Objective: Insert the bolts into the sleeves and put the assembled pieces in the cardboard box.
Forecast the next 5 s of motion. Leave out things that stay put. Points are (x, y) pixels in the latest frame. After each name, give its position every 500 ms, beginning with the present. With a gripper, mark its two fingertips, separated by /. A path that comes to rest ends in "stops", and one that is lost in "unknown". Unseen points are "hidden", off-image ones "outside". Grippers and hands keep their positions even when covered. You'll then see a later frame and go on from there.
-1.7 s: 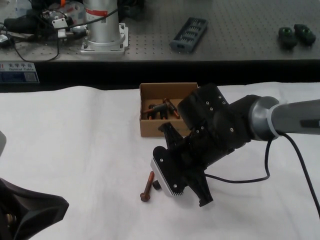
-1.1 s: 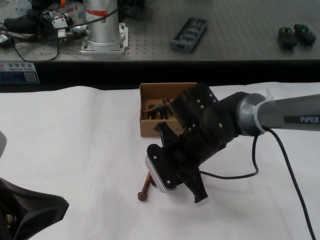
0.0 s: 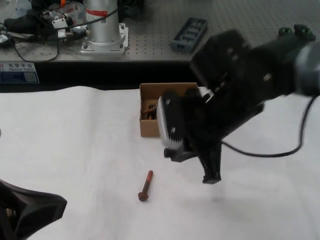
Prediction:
rusty bolt: (146, 186) (146, 186) (146, 186) (146, 186) (146, 186) (146, 186) (146, 186) (147, 188) (147, 203) (147, 220) (140, 226)
black metal sleeve: (170, 154) (215, 156) (265, 167) (278, 174) (280, 178) (281, 179) (281, 179) (281, 179) (278, 182) (275, 186) (275, 186)
left gripper: (66, 201)/(64, 210) (86, 201)/(87, 208) (110, 187)/(124, 194) (125, 172)/(152, 181) (120, 181)/(151, 191) (124, 187)/(155, 195) (137, 190)/(150, 193) (141, 189)/(148, 195) (144, 199)/(144, 204) (147, 211)/(140, 215) (152, 210)/(136, 216)
right gripper: (171, 149)/(174, 159) (217, 150)/(219, 164) (270, 161)/(269, 178) (284, 168)/(282, 186) (286, 172)/(284, 190) (286, 173)/(284, 191) (286, 173)/(284, 191) (286, 173)/(284, 191) (284, 176)/(282, 194) (282, 180)/(279, 199) (281, 180)/(279, 199)

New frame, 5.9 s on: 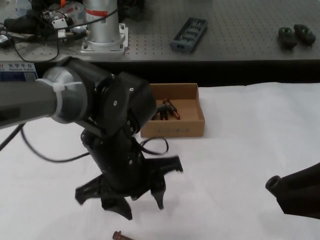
rusty bolt: (127, 239) hidden hidden hidden hidden hidden (138, 233) (138, 170) (136, 92) (143, 82) (150, 72)
black metal sleeve: (275, 187) (275, 188) (275, 189) (275, 191) (275, 192) (275, 192) (275, 192) (248, 174) (211, 154) (193, 131) (174, 109)
left gripper: (162, 208)/(130, 218) (157, 220)/(126, 228) (152, 231)/(122, 238) (151, 235)/(126, 239) (143, 228)/(126, 239) (139, 227)/(128, 238) (135, 227)/(130, 235) (135, 160)/(134, 165) (133, 77)/(138, 79) (141, 62)/(146, 65) (150, 47)/(154, 50)
right gripper: (281, 181)/(279, 199) (281, 182)/(279, 200) (281, 183)/(279, 201) (281, 185)/(279, 204) (281, 186)/(279, 205) (281, 186)/(279, 205) (281, 186)/(279, 205) (253, 169)/(249, 184) (215, 150)/(210, 161) (196, 129)/(191, 138) (176, 108)/(171, 115)

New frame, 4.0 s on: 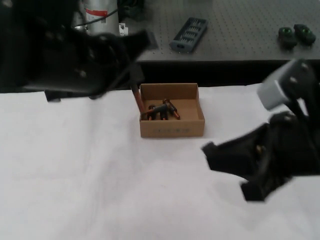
rusty bolt: (136, 92) (143, 82) (150, 72) (154, 65) (153, 63) (152, 62) (154, 63) (159, 70) (162, 83) (163, 89) (173, 94)
black metal sleeve: (211, 154) (193, 131) (174, 109) (163, 94) (163, 92) (162, 90) (162, 89) (161, 82) (161, 79) (161, 82) (171, 87)
left gripper: (133, 77)/(138, 79) (141, 62)/(146, 65) (150, 47)/(154, 50) (154, 38)/(158, 40) (153, 36)/(156, 38) (152, 34)/(156, 37) (154, 36)/(158, 38) (158, 44)/(162, 46) (161, 59)/(165, 61) (159, 57)/(179, 55) (107, 52)/(131, 50)
right gripper: (215, 150)/(210, 161) (196, 129)/(191, 138) (176, 108)/(171, 115) (164, 94)/(159, 100) (164, 92)/(159, 98) (164, 90)/(158, 96) (164, 89)/(158, 95) (162, 82)/(157, 88) (162, 79)/(156, 83) (162, 81)/(156, 87) (172, 86)/(166, 91)

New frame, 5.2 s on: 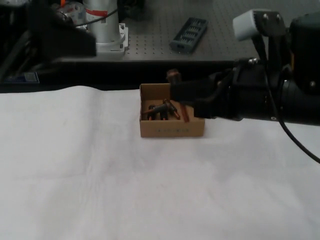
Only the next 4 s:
rusty bolt: (179, 95) (173, 92) (170, 101) (185, 109) (183, 114) stops
black metal sleeve: (178, 89) (171, 87) (167, 94) (182, 102) (183, 114) stops
right gripper: (178, 88)/(173, 92) (172, 85)/(167, 90) (167, 90)/(163, 96) (178, 97)/(181, 106) (173, 94)/(175, 106) (185, 76)/(189, 90) (223, 130)/(219, 140) (262, 184)/(249, 189) (300, 238)/(278, 239)

